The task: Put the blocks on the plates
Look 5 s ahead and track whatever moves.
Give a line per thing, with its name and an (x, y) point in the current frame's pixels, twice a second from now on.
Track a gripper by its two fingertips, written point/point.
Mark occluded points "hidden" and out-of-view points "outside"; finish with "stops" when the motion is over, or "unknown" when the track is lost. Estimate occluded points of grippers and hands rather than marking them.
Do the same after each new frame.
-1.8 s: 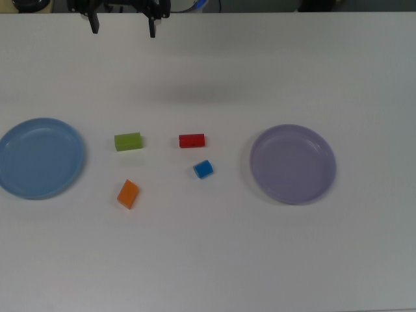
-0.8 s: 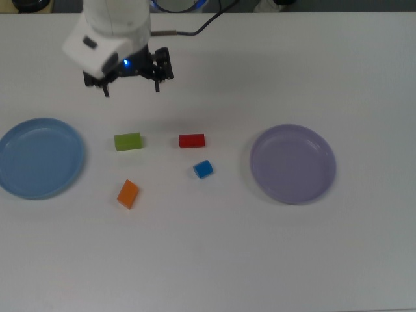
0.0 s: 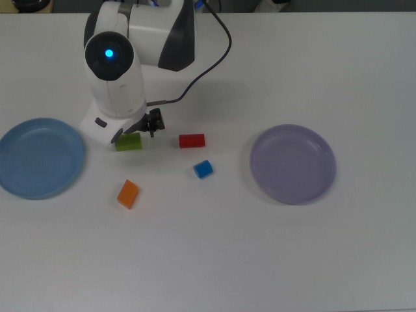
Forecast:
green rectangular block: (128, 142) (128, 142) (118, 143) (67, 137) (48, 154) (51, 161) (51, 161) (51, 161) (51, 161) hidden (51, 161)
orange block: (128, 194) (128, 194) (128, 194) (128, 194) (128, 194) (128, 194) (128, 194) (128, 194) (119, 192) (59, 174) (34, 166)
gripper: (113, 140)/(150, 134) (107, 144)/(144, 139) (112, 145)/(137, 141) (48, 133)/(78, 134) (35, 153)/(63, 156) (27, 152)/(67, 156) (83, 162)/(121, 173) (115, 191)/(143, 203) (116, 200)/(129, 205) (55, 178)/(67, 185) (26, 166)/(37, 173)

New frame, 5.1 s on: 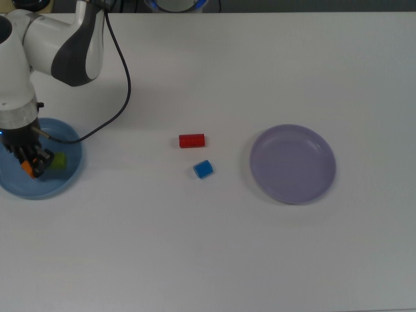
orange block: (32, 165) (30, 179) stops
blue cube: (203, 170) (203, 170) (203, 170) (203, 170) (203, 170) (202, 170) (211, 170) (273, 155) (276, 161) (271, 168) (271, 168)
gripper: (27, 167)/(38, 174) (16, 155)/(41, 171) (97, 161)/(137, 172) (150, 161)/(189, 155) (186, 166)/(220, 151) (192, 169)/(210, 162) (196, 170)/(211, 164) (268, 151)/(282, 144) (267, 163)/(283, 156) (246, 152)/(281, 140) (167, 131)/(206, 128)

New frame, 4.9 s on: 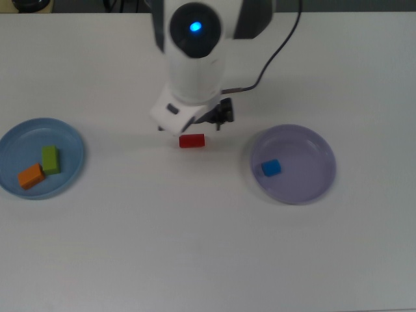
red cylinder block: (192, 141) (192, 141) (191, 141) (190, 142) (212, 138) (261, 135) (276, 145) stops
gripper: (178, 132)/(218, 127) (167, 137)/(203, 132) (168, 143)/(204, 137) (174, 145)/(200, 140) (184, 147)/(210, 142) (253, 133)/(278, 126) (262, 152)/(286, 147) (258, 152)/(294, 145) (190, 108)/(233, 111) (112, 38)/(161, 46) (111, 24)/(160, 31)

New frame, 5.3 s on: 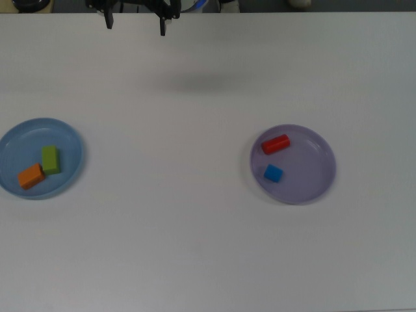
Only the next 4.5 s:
gripper: (112, 25)/(161, 32) (112, 33)/(160, 39) (108, 43)/(156, 50) (104, 43)/(152, 50) (103, 48)/(152, 52) stops

